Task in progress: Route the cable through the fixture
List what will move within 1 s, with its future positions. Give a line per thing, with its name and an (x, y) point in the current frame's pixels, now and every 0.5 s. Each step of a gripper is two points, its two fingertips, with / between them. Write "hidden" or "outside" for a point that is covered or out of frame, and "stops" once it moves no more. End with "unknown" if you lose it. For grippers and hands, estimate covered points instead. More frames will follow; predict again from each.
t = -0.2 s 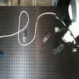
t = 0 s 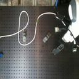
robot gripper: (67, 31)/(69, 30) (66, 32)/(67, 31) (63, 31)/(64, 30)

